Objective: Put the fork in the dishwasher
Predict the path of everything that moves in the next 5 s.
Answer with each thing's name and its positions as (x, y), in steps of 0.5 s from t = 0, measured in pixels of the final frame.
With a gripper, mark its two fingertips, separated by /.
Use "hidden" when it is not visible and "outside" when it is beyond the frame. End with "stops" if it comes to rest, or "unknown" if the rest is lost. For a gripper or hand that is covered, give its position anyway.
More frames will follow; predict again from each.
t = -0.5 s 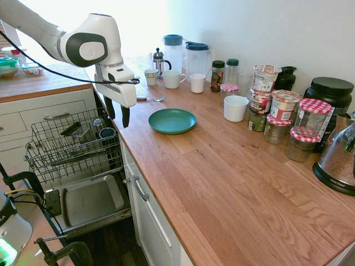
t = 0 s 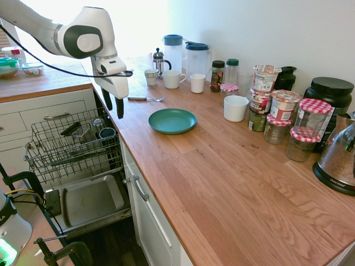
silver metal fork: (146, 99) (146, 99) (146, 99) (146, 99) (146, 99) (146, 99) (146, 99) (146, 99) (146, 99) (145, 98) (131, 86)
gripper: (121, 116)/(112, 109) (125, 92)/(121, 86) (138, 86)/(136, 80) (137, 88)/(139, 82) (140, 96)/(144, 90) (143, 99)/(147, 93) (144, 101)/(148, 95) (144, 101)/(148, 96) (144, 100)/(147, 97) (144, 97)/(145, 96) (129, 82)/(129, 82)

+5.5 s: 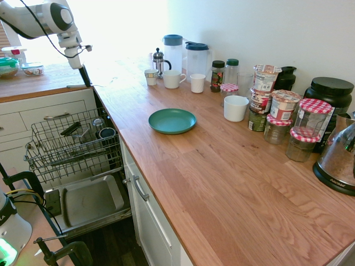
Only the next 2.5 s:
silver metal fork: (85, 86) (78, 99) (71, 111) (67, 131) (70, 149) (75, 155)
gripper: (90, 84)/(90, 84) (70, 101)/(70, 101) (71, 110)/(71, 109) (68, 132)/(68, 132) (72, 147)/(72, 147) (76, 152)/(76, 152)

